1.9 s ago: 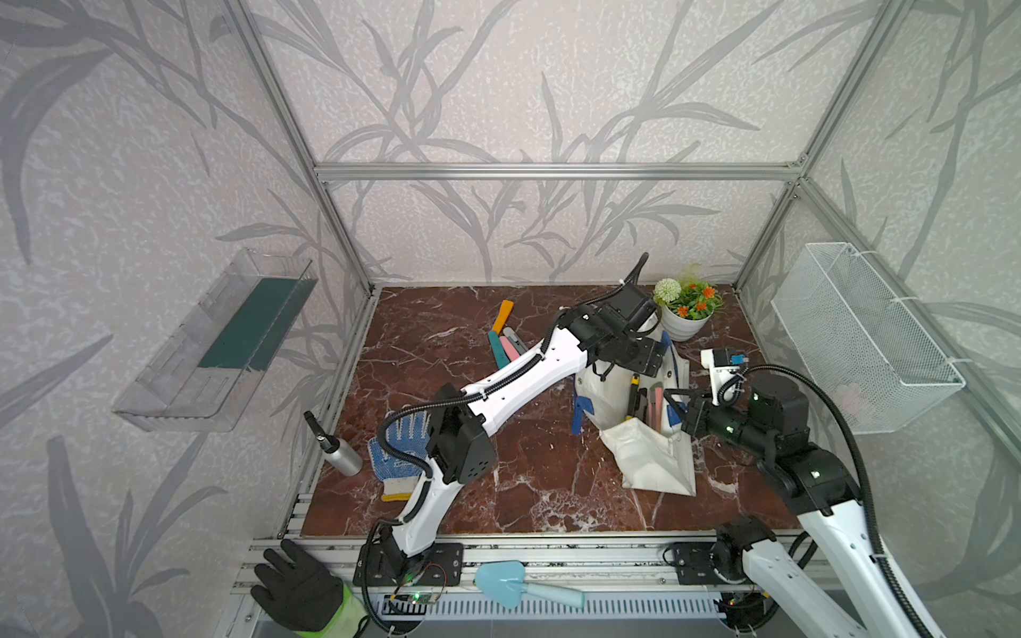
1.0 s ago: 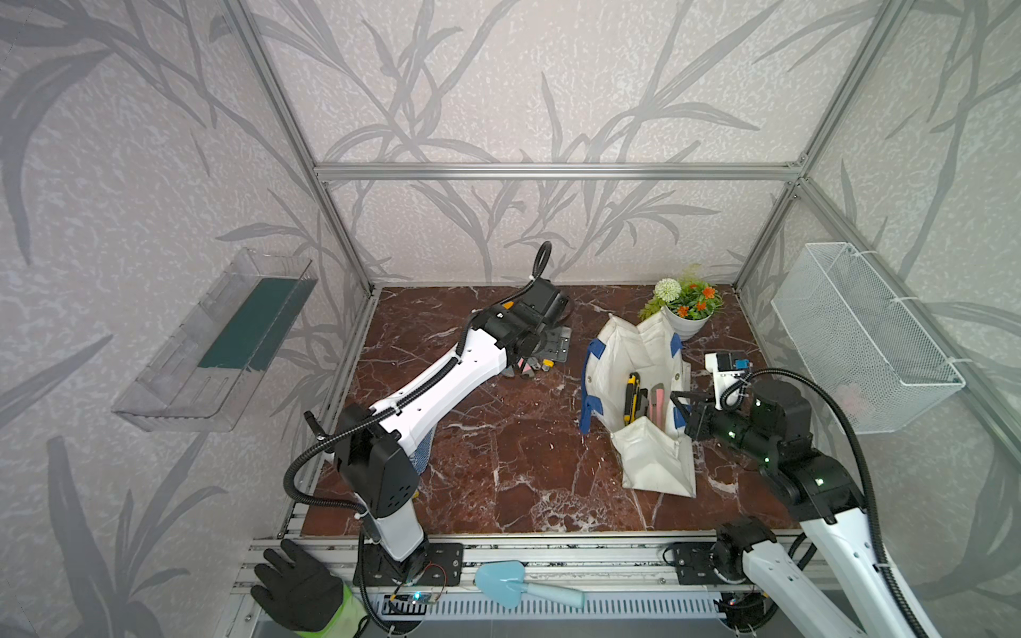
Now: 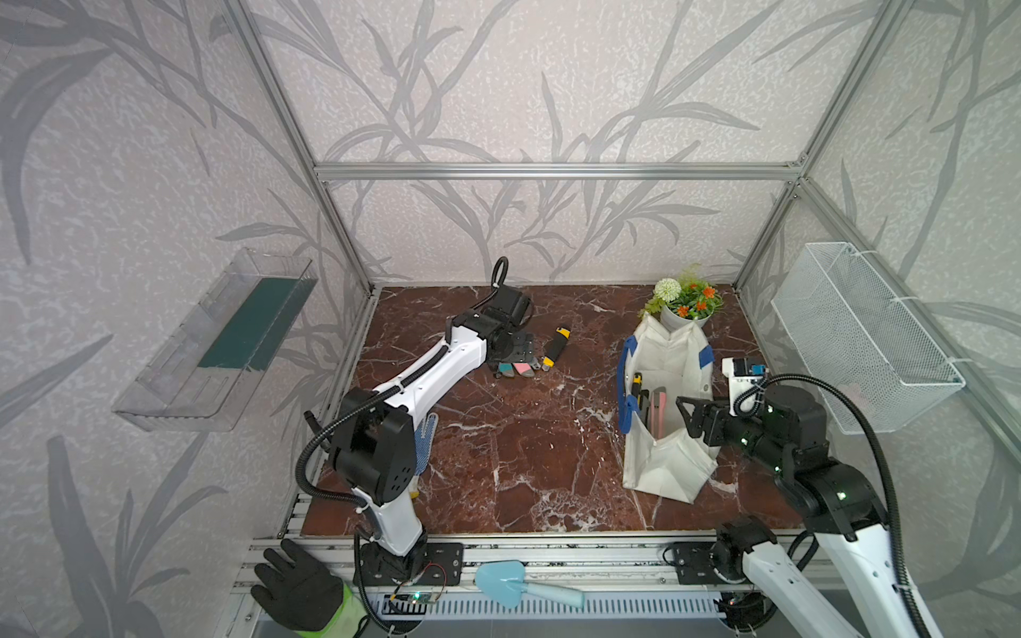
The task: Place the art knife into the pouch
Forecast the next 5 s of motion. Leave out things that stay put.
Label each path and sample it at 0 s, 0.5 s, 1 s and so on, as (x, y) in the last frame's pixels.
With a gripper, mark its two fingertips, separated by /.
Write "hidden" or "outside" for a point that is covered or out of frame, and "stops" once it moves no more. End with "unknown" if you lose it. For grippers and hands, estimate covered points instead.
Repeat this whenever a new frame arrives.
white pouch with blue handles: (667, 407) (669, 408) (670, 408) (666, 408) (643, 403) (605, 391) stops
yellow and black art knife: (638, 396) (639, 396) hidden hidden hidden (580, 384) stops
black art knife: (646, 410) (646, 411) (646, 412) (646, 412) hidden (585, 392) stops
pink art knife: (660, 412) (660, 413) (660, 413) (656, 411) (630, 401) (600, 391) stops
robot's left gripper: (485, 352)/(523, 351) (483, 363)/(519, 360) (481, 364)/(517, 360) (481, 362)/(517, 358) (478, 365)/(515, 361) (474, 364)/(510, 359) (480, 359)/(506, 354) (488, 359)/(502, 355) stops
robot's right gripper: (676, 400)/(708, 399) (666, 385)/(695, 382) (624, 384)/(648, 378) (617, 377)/(631, 372) (595, 359)/(598, 358) (565, 348)/(594, 337) (606, 366)/(646, 348) (621, 390)/(662, 377) (628, 385)/(671, 376) (640, 388)/(684, 380) (642, 391)/(686, 382)

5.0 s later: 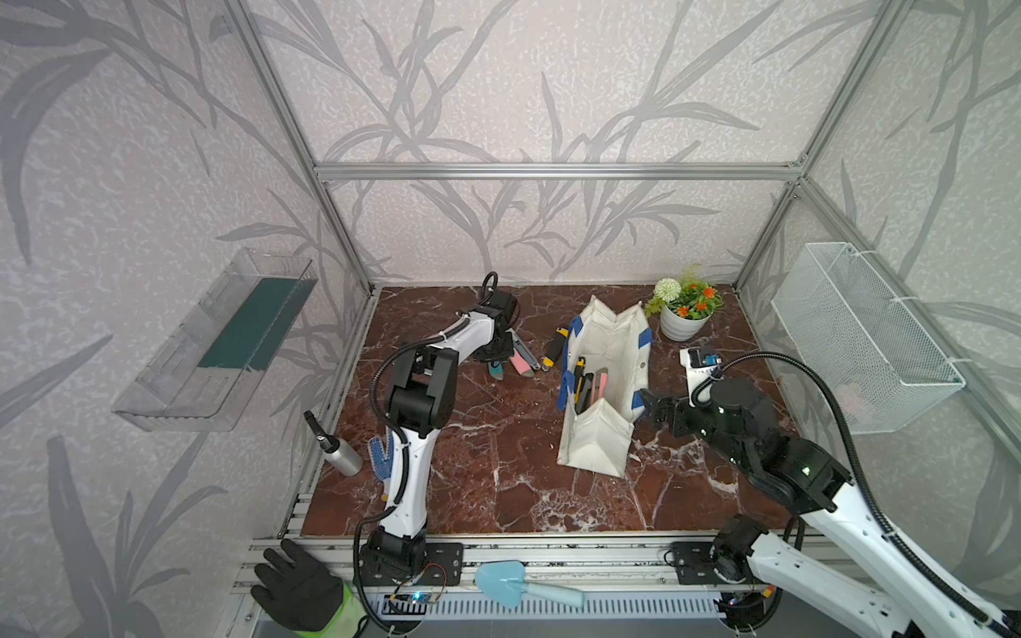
teal art knife: (495, 356) (491, 357) (490, 365) (533, 351) (576, 336) (604, 342) (610, 380) stops
robot's left gripper: (488, 359)/(498, 357) (487, 359)/(494, 358) (486, 366)/(493, 366) (492, 340)/(500, 340) (561, 305)/(570, 307) (610, 333)/(619, 336) (598, 323)/(630, 337) (541, 308)/(579, 320) (481, 332)/(510, 329) (498, 355)/(518, 351) (503, 360)/(518, 356)
robot's right gripper: (642, 391)/(686, 382) (644, 390)/(689, 382) (641, 391)/(685, 383) (640, 391)/(685, 382) (642, 392)/(687, 383) (651, 397)/(695, 390) (651, 402)/(695, 395) (643, 410)/(684, 400) (651, 419)/(691, 410) (645, 428)/(681, 416) (643, 424)/(681, 413)

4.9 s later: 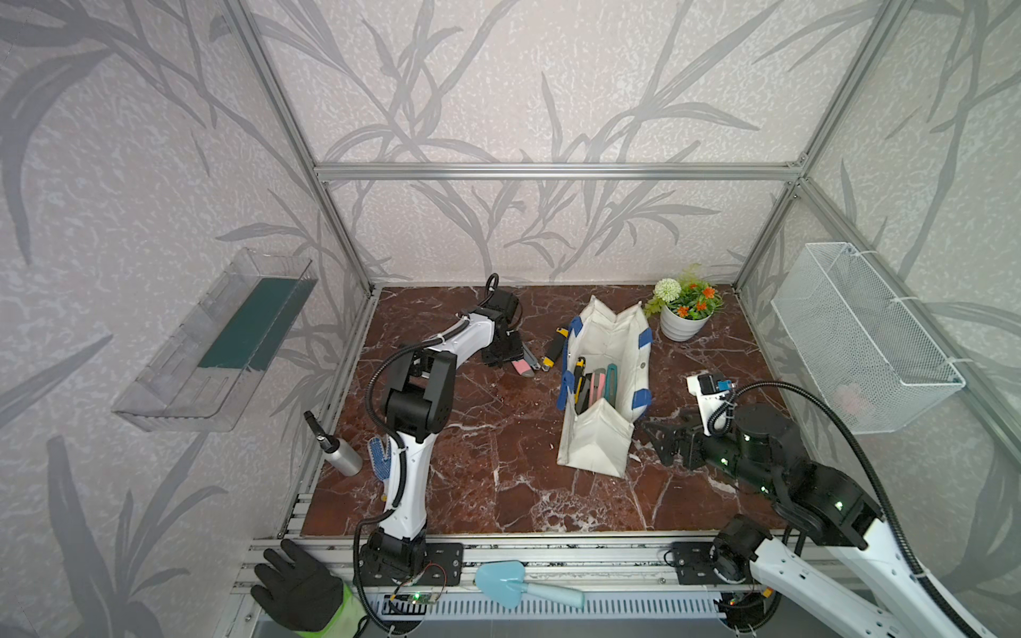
pink art knife: (515, 356) (511, 358) (509, 361) (509, 363) (507, 366) (506, 357) (528, 332) (557, 330) (598, 360) (603, 373) (608, 386)
robot's left gripper: (502, 361)/(518, 357) (503, 359)/(517, 356) (503, 362)/(515, 360) (503, 363)/(514, 362) (502, 367)/(510, 366) (502, 355)/(509, 354) (517, 336)/(526, 336) (562, 307)/(571, 308) (600, 348)/(609, 351) (586, 343)/(620, 356) (550, 306)/(593, 317)

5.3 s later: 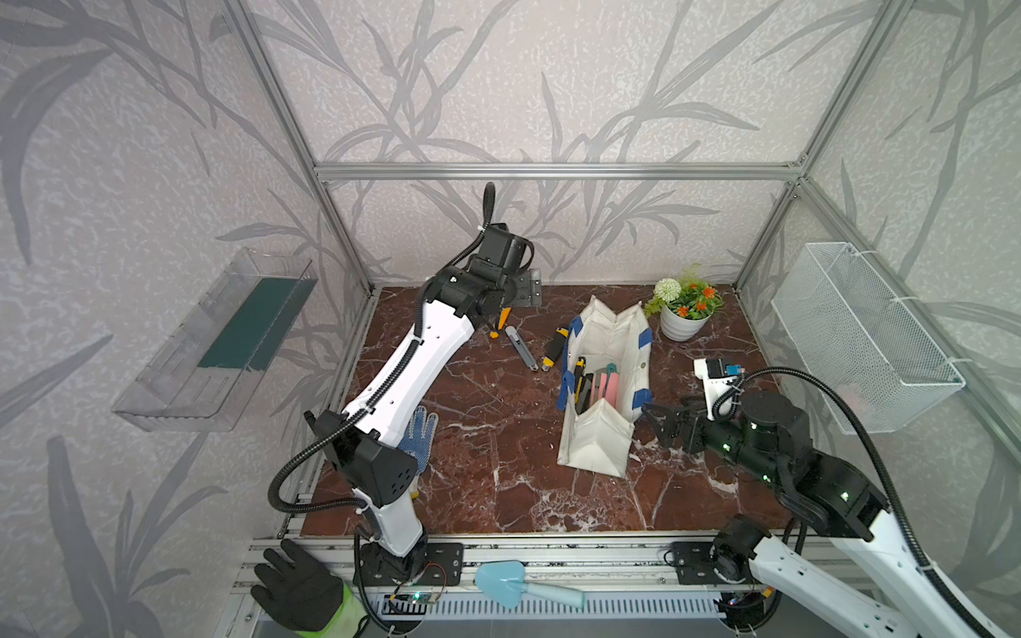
orange art knife: (501, 317) (501, 317) (501, 317) (501, 317) (500, 318) (498, 320) (496, 344) (493, 374) (490, 404) (492, 408) (496, 397)
robot's left gripper: (493, 288)/(535, 286) (486, 313)/(509, 309) (482, 311)/(498, 310) (487, 322)/(506, 322) (493, 330)/(506, 330) (495, 330)/(502, 330) (488, 347)/(496, 347) (483, 400)/(491, 400) (483, 405)/(502, 405) (487, 388)/(503, 388) (492, 387)/(501, 387)
robot's right gripper: (642, 406)/(679, 398) (641, 404)/(682, 394) (631, 396)/(674, 388) (627, 384)/(670, 378) (631, 380)/(674, 375) (634, 378)/(678, 374) (633, 373)/(677, 370) (626, 372)/(668, 369) (629, 371)/(671, 368) (645, 369)/(689, 367) (648, 368)/(692, 368)

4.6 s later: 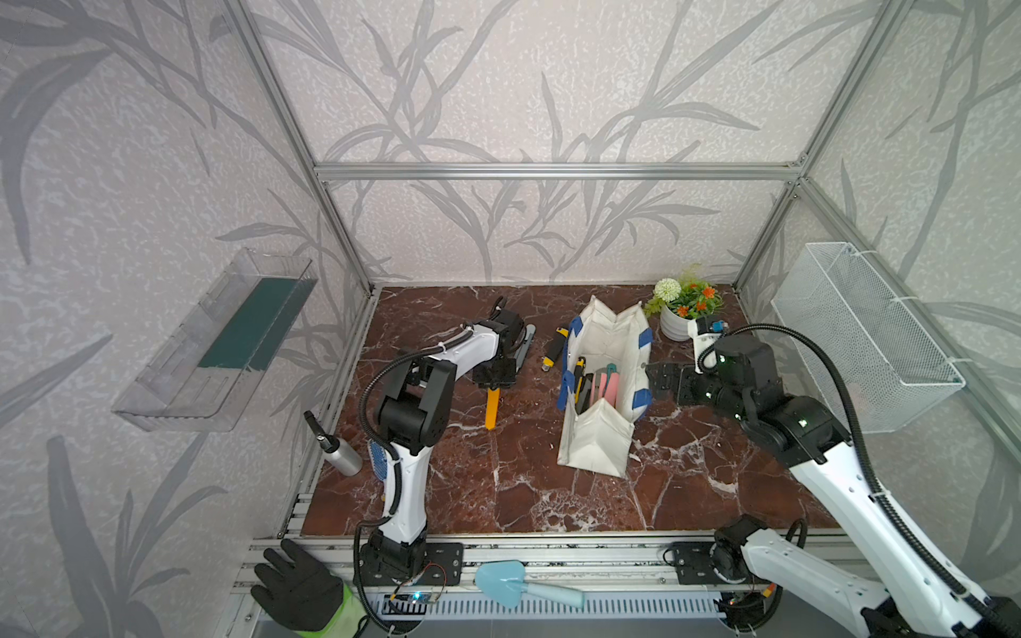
orange art knife: (493, 407) (497, 393) (511, 371) (537, 343) (570, 333) (597, 354) (599, 378) stops
robot's left gripper: (490, 388)/(501, 388) (494, 381)/(503, 381) (505, 346)/(515, 345) (532, 311)/(543, 311) (574, 295)/(585, 297) (605, 324)/(617, 327) (593, 316)/(632, 329) (557, 281)/(600, 291) (506, 265)/(547, 266) (489, 285)/(516, 281) (496, 319)/(514, 314)

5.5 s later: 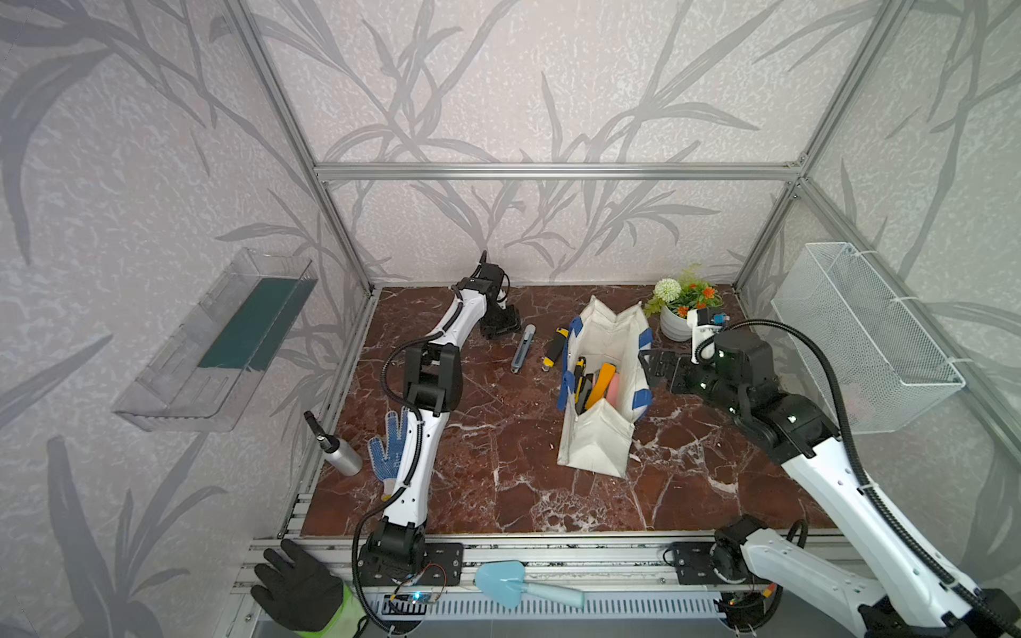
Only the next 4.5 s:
grey art knife: (523, 348) (523, 348) (523, 348) (523, 350) (523, 349) (522, 355) (520, 361) (520, 362) (519, 351) (533, 325)
robot's left gripper: (506, 336)/(524, 331) (517, 337)/(534, 332) (524, 340)/(535, 337) (520, 342)/(529, 342) (524, 343)/(530, 343) (520, 347)/(526, 347) (521, 345)/(528, 345) (521, 347)/(527, 348) (520, 337)/(526, 337) (524, 298)/(531, 299)

